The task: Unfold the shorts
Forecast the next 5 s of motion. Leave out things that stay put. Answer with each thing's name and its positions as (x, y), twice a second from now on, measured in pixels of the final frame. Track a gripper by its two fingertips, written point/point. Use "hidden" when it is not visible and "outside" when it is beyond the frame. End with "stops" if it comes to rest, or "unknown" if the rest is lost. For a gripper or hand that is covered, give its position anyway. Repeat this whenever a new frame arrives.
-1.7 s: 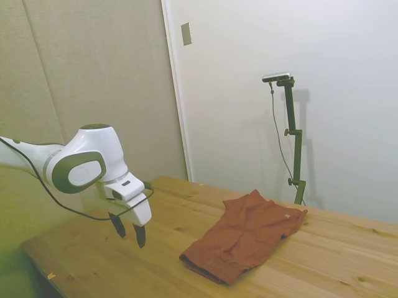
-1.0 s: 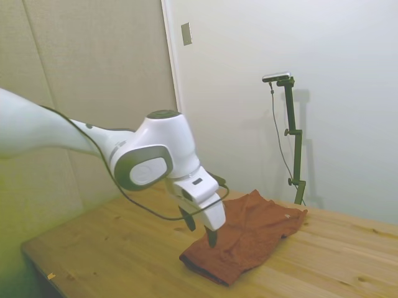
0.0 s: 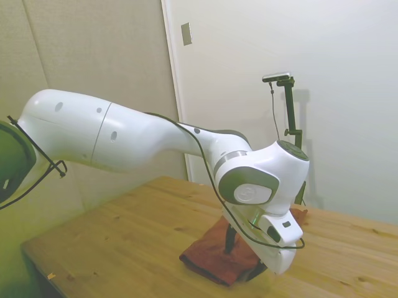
rust-red shorts: (241, 236) (241, 236) (241, 236) (241, 236) (240, 236) (238, 235) (236, 235) (229, 234) (222, 233) (214, 235) (211, 235)
gripper: (250, 280)/(230, 254) (246, 281)/(227, 254) (245, 281)/(223, 256) (239, 279)/(224, 262) (236, 274)/(230, 267) (230, 259)/(230, 258) (207, 222)/(207, 222) (186, 216)/(186, 216) (166, 219)/(166, 219) (146, 230)/(146, 230) (149, 231)/(143, 228)

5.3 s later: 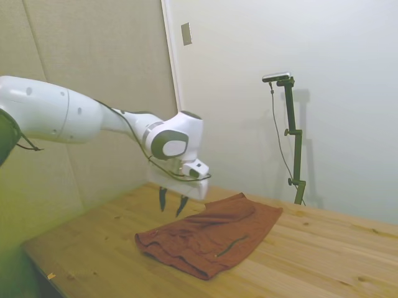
gripper: (180, 215)/(170, 210) (253, 213)/(237, 201) (262, 209)/(250, 193) (251, 212)/(240, 197) (248, 215)/(237, 200) (247, 218)/(235, 201) (247, 223)/(235, 207) (244, 219)/(232, 203) (245, 219)/(233, 205) (242, 218)/(236, 209) (239, 213)/(239, 212)

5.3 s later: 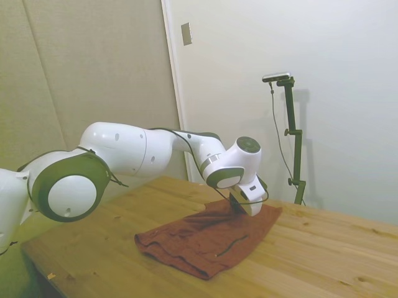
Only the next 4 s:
gripper: (236, 210)/(236, 210) (212, 192)/(212, 192) (197, 187)/(197, 187) (194, 186)/(194, 186) (189, 184)/(185, 180) (224, 192)/(214, 186) (216, 201)/(200, 195) (201, 213)/(185, 205) (169, 240)/(153, 229)

